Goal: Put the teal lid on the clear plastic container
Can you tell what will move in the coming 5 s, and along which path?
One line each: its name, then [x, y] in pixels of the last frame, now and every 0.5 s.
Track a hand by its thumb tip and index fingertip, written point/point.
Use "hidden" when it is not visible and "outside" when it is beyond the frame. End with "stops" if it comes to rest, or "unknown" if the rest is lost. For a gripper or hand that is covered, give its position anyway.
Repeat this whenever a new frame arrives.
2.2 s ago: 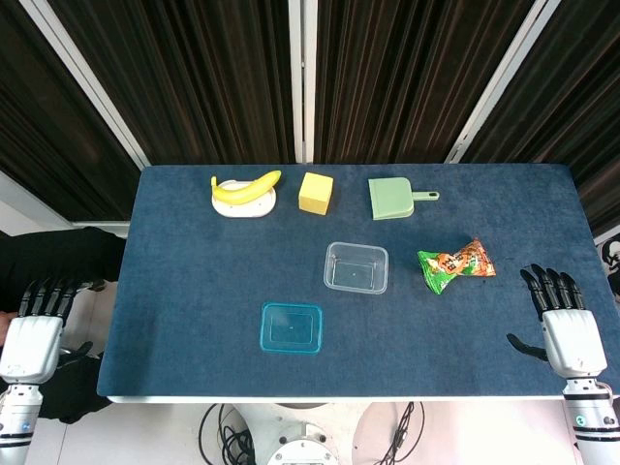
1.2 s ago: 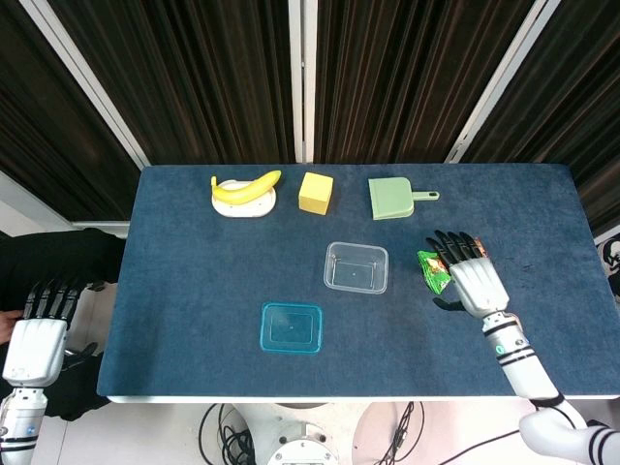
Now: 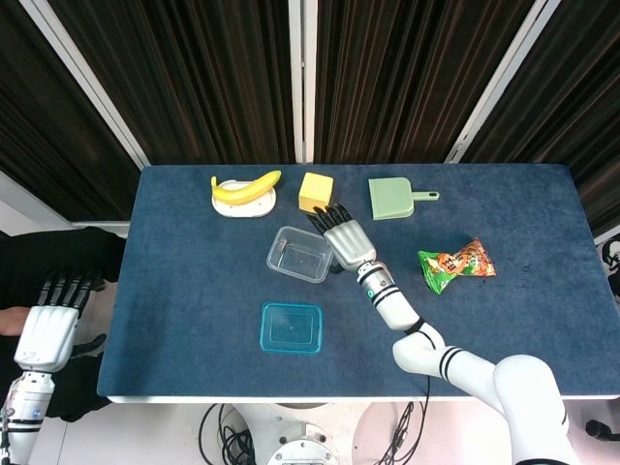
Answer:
teal lid: [291, 327] [291, 327] [291, 327] [291, 327] [291, 326] [294, 327] [298, 329] [295, 318] [293, 284] [302, 257] [303, 255]
left robot hand: [105, 336]/[93, 277] [182, 336]/[199, 282] [244, 342]/[276, 295] [262, 350]/[291, 302] [266, 352]/[293, 301] [269, 352]/[296, 301] [271, 352]/[301, 301] [265, 340]/[300, 289] [261, 301]/[300, 254] [270, 269]/[311, 228] [272, 266]/[313, 227]
right robot hand: [329, 268]/[307, 214] [406, 279]/[400, 219] [487, 296]/[498, 229] [501, 304]/[517, 237] [502, 305]/[519, 238] [504, 306]/[523, 240] [506, 307]/[527, 241] [510, 309]/[532, 243] [518, 314]/[541, 247] stops

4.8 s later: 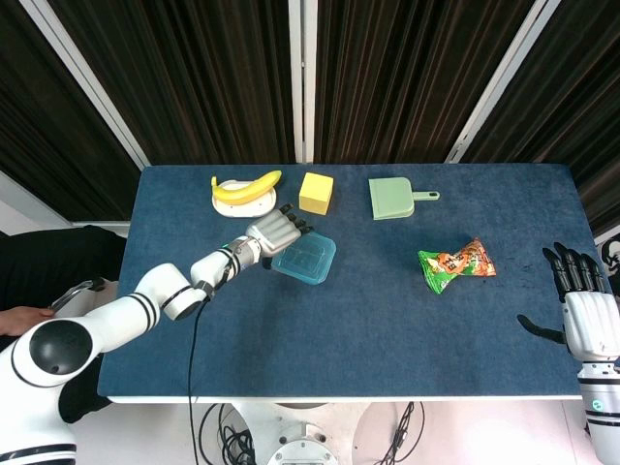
left robot hand: [271, 266]/[313, 228] [273, 264]/[313, 227] [278, 266]/[318, 229] [279, 266]/[317, 227] [278, 268]/[315, 227] [279, 269]/[316, 226] [281, 275]/[313, 229] [280, 283]/[305, 237] [277, 289]/[302, 242] [270, 301]/[297, 257] [268, 306]/[295, 261]
right robot hand: [518, 316]/[543, 249] [521, 316]/[547, 249] [524, 316]/[551, 249] [525, 317]/[553, 250] [527, 318]/[554, 252] [528, 320]/[557, 253] [529, 321]/[558, 254] [528, 322]/[557, 255] [526, 322]/[555, 255] [522, 323]/[549, 256] [523, 325]/[551, 258]

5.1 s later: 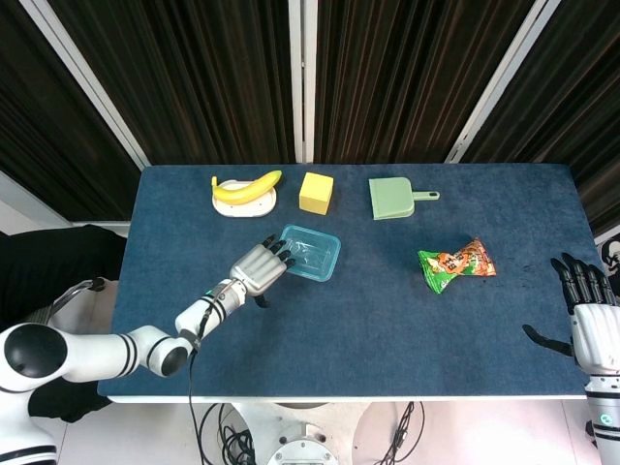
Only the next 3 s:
left robot hand: [268, 306]/[294, 262] [289, 311]/[319, 268] [290, 314]/[322, 273] [290, 306]/[319, 263] [283, 302]/[308, 257] [271, 304]/[293, 258] [264, 294]/[286, 248]

